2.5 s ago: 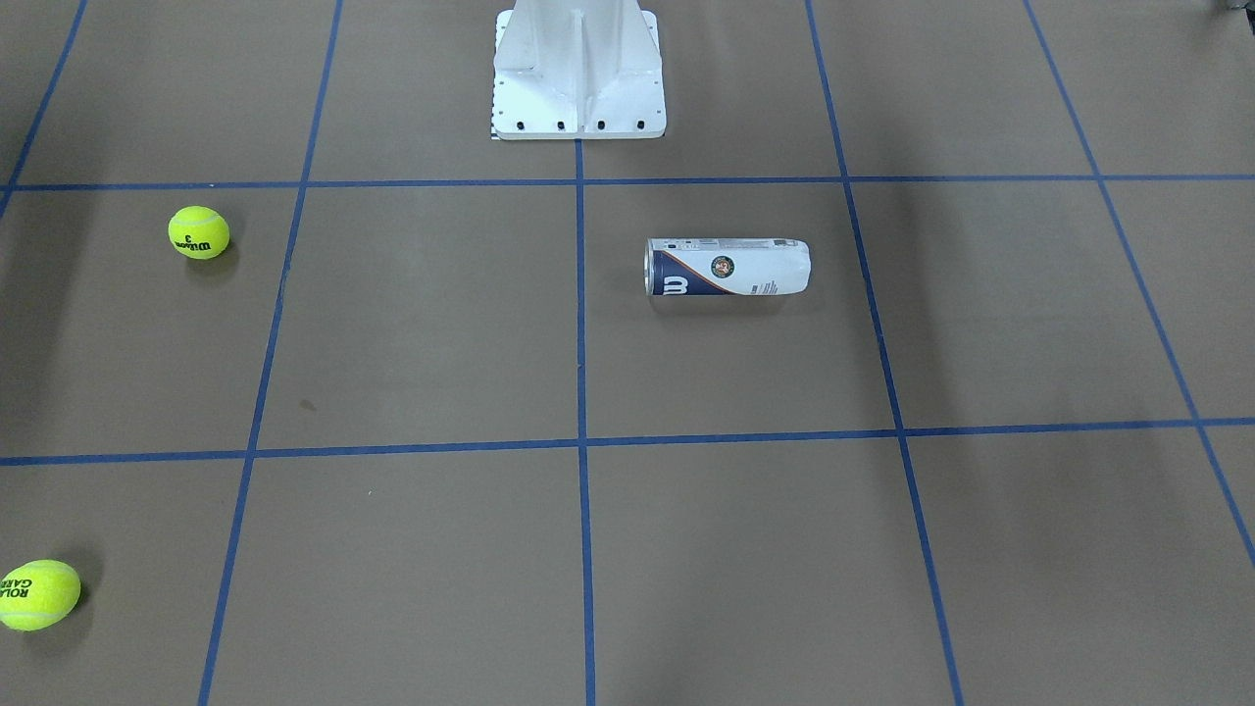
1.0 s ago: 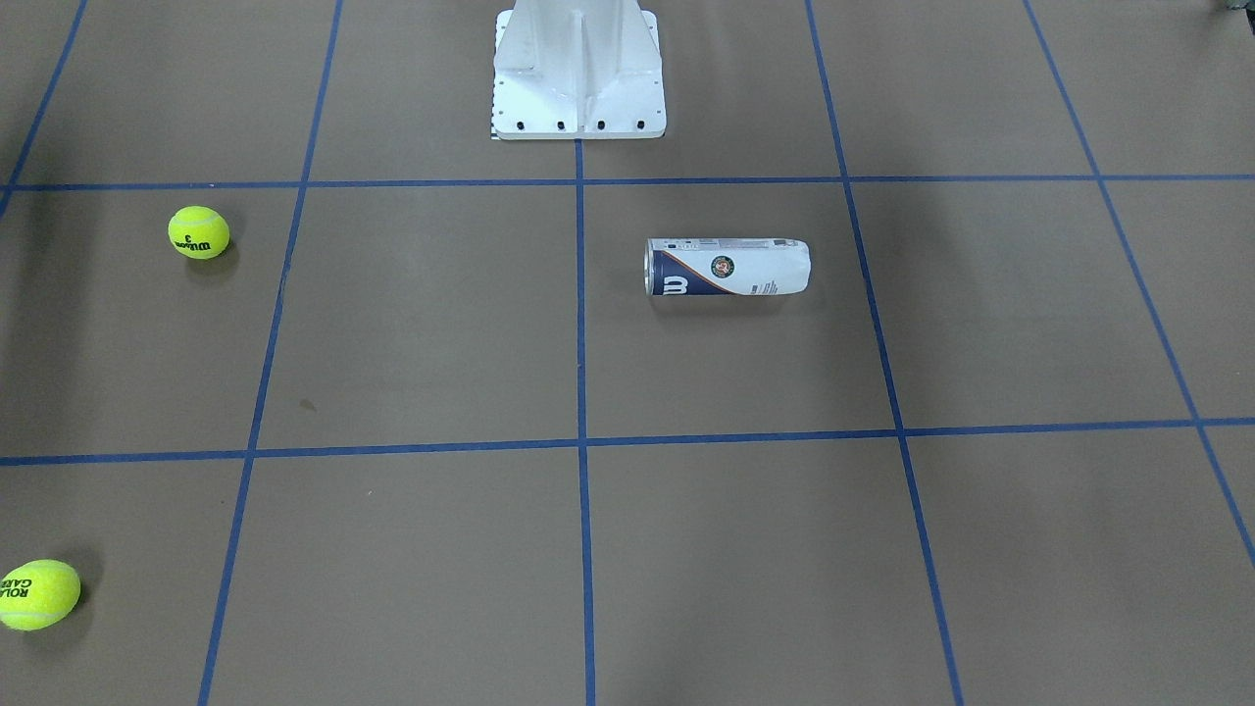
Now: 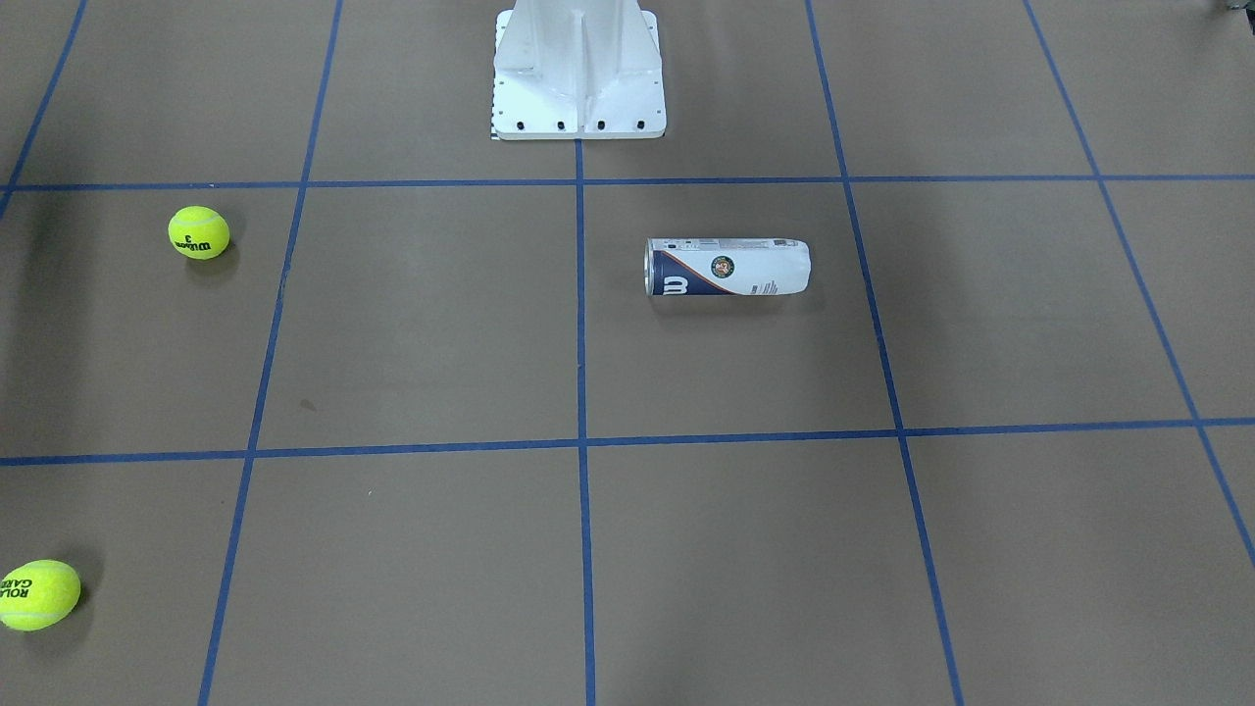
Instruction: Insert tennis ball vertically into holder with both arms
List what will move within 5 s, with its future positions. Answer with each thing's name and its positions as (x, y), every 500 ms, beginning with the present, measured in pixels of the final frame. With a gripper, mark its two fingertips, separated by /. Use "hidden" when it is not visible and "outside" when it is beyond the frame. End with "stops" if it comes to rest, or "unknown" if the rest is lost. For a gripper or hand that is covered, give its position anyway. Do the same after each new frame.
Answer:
robot's left gripper: outside outside/(1183, 332) (1084, 403)/(1000, 325) (862, 346)/(817, 267) (741, 305)/(721, 232) (711, 300)/(701, 234) (691, 286)/(683, 226) (673, 278)/(669, 224) (668, 283)/(664, 231) (659, 298)/(656, 245) (664, 304)/(660, 252)

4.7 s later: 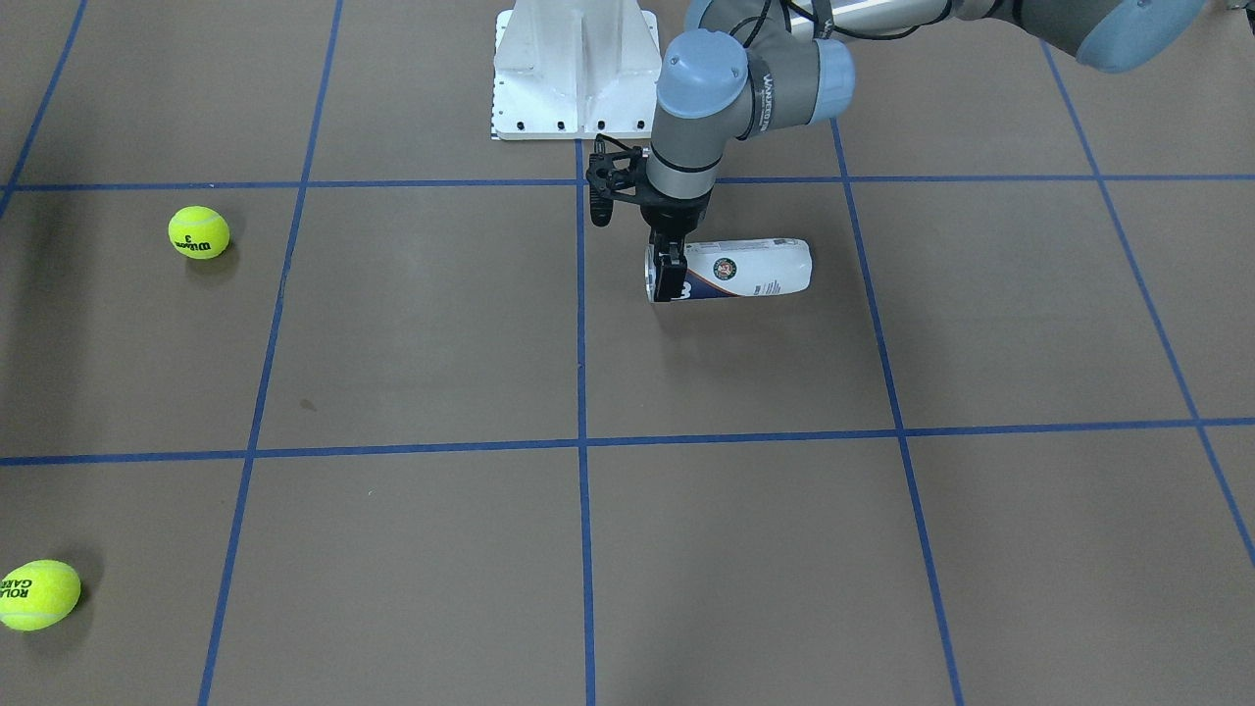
tennis ball can: (728, 269) (729, 270) (730, 270) (730, 269) (730, 268) (729, 266) (714, 252) (692, 235) (619, 207) (560, 195) (553, 245)
robot's left gripper: (662, 300)/(658, 248) (665, 306)/(661, 253) (665, 306)/(661, 254) (663, 307)/(659, 255) (660, 307)/(657, 258) (662, 306)/(659, 261) (655, 299)/(653, 257) (618, 261)/(616, 216) (547, 211)/(541, 162) (496, 185)/(485, 130) (493, 216)/(467, 154)

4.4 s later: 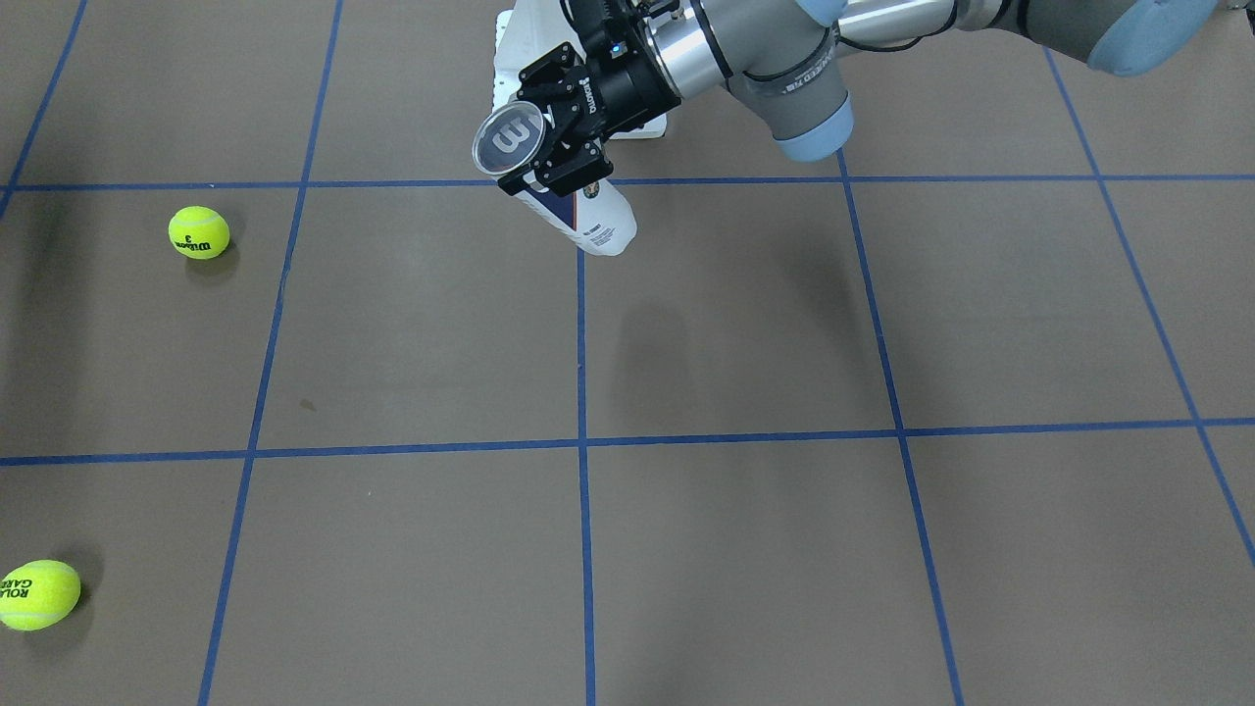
tennis ball can: (561, 184) (555, 234) (548, 284) (552, 297) (559, 301) (565, 305) stops
robot's left gripper: (504, 187)/(494, 134) (489, 200)/(466, 139) (526, 286)/(494, 225) (550, 312)/(519, 256) (553, 313)/(524, 261) (556, 317)/(526, 263) (560, 319)/(527, 259) (562, 319)/(528, 256) (577, 325)/(542, 263) stops

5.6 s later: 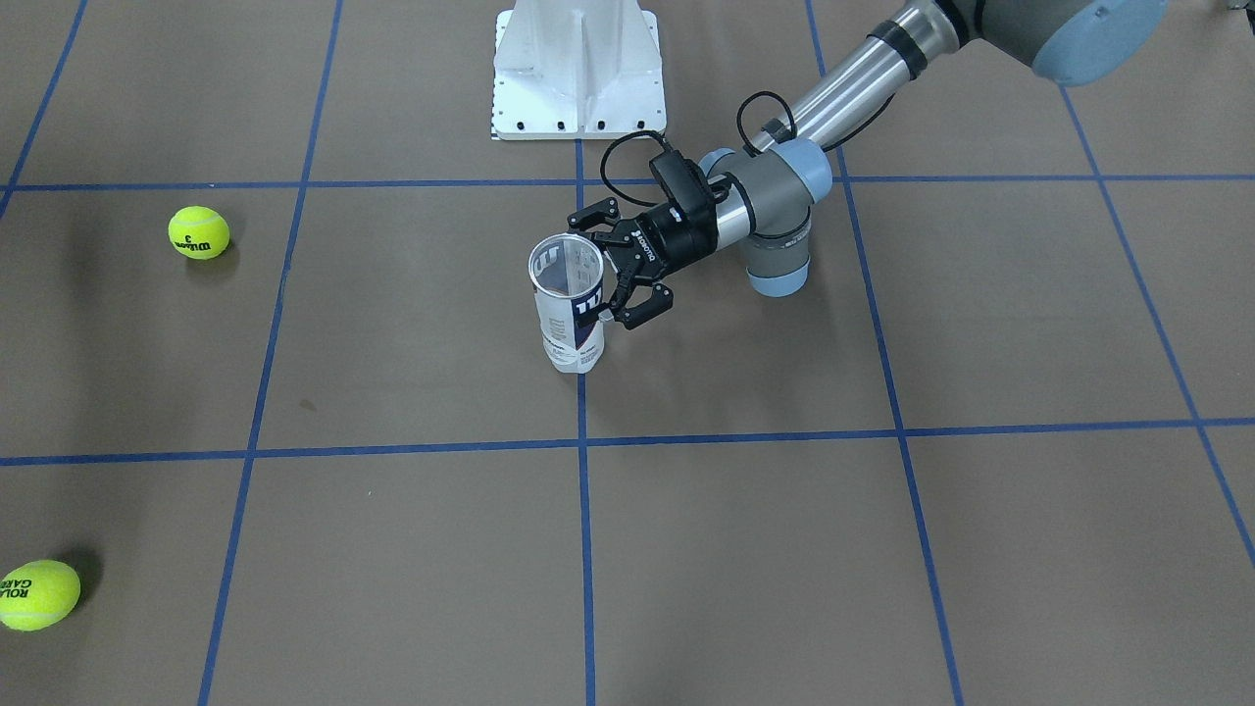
yellow Wilson tennis ball: (198, 231) (198, 231) (198, 231) (198, 231) (198, 231) (199, 231) (201, 231) (204, 231) (269, 237) (345, 243) (439, 205)
robot's right gripper: outside (132, 274)/(54, 278) (223, 215)/(148, 213) (216, 196)/(145, 197) (209, 225)/(143, 230) (239, 231)/(176, 237) (243, 234)/(179, 238) (240, 238)/(194, 242) (270, 250)/(224, 254) (400, 256)/(347, 256) (495, 203)/(438, 203)

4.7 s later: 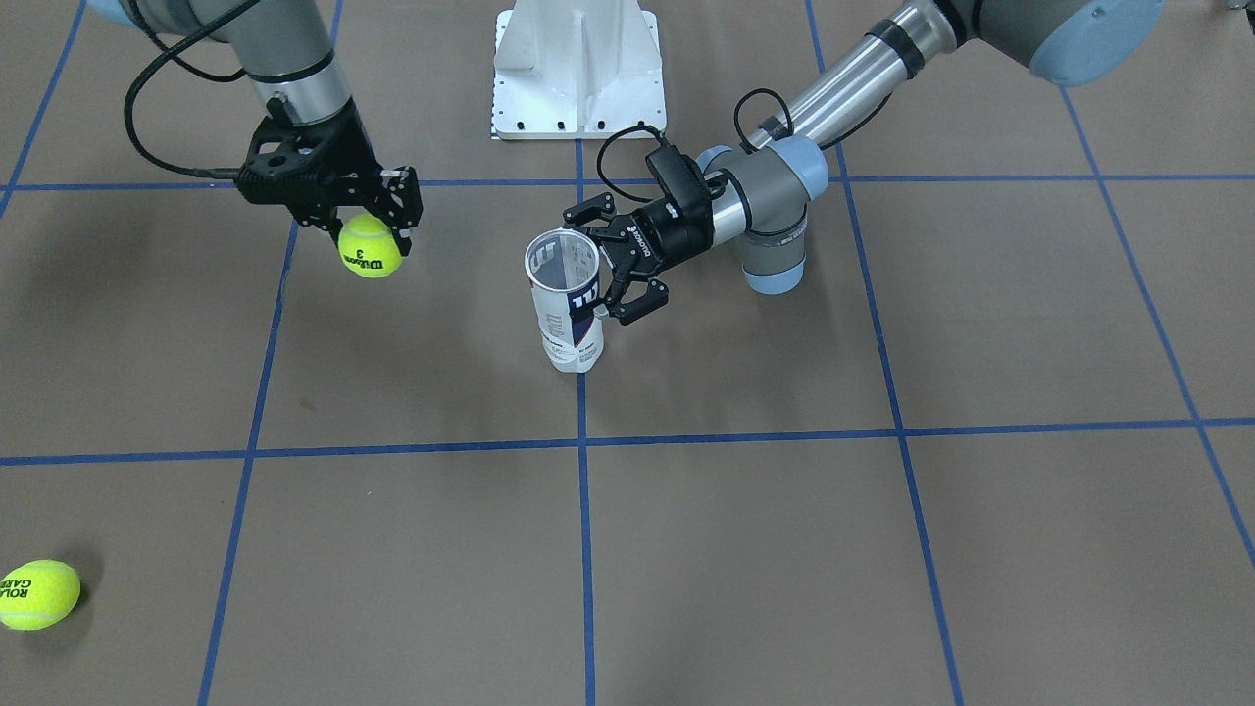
yellow Wilson tennis ball: (371, 245) (474, 185) (506, 186) (529, 195) (550, 209) (558, 255) (566, 301) (573, 341) stops
robot's right gripper: (438, 239)/(384, 238) (518, 190)/(459, 190) (574, 198)/(513, 195) (583, 207)/(522, 204) (598, 210)/(513, 205) (593, 211)/(507, 207) (500, 271)/(407, 268) (358, 372)/(258, 373) (269, 437)/(164, 441) (208, 475)/(101, 481) (112, 514)/(2, 527)

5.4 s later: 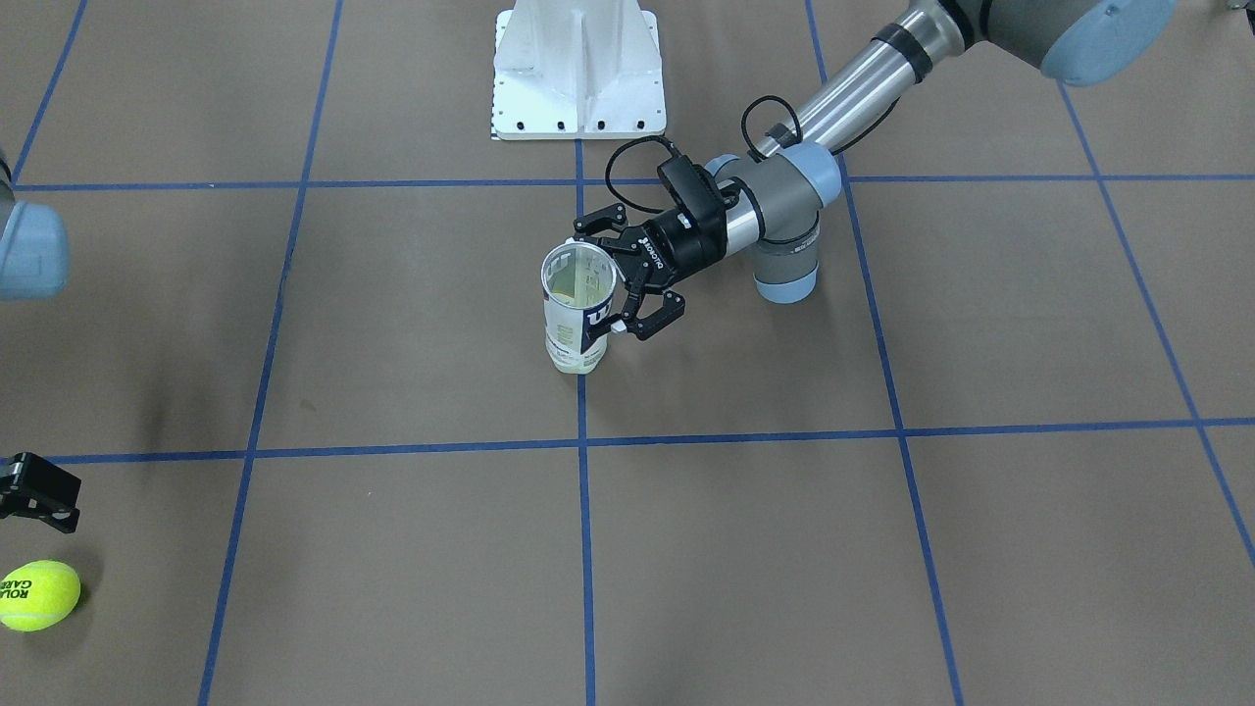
yellow Roland Garros tennis ball: (37, 594) (37, 594) (37, 594) (37, 594) (41, 596) (46, 598) (51, 600) (152, 553) (260, 502) (411, 364) (545, 241)
robot's right gripper: (71, 522)/outside (55, 555)/outside (48, 568)/outside (54, 576)/outside (75, 577)/outside (95, 576)/(13, 590) (98, 584)/(35, 595) (151, 577)/(85, 585) (305, 489)/(244, 492) (473, 320)/(413, 320) (592, 237)/(532, 235)

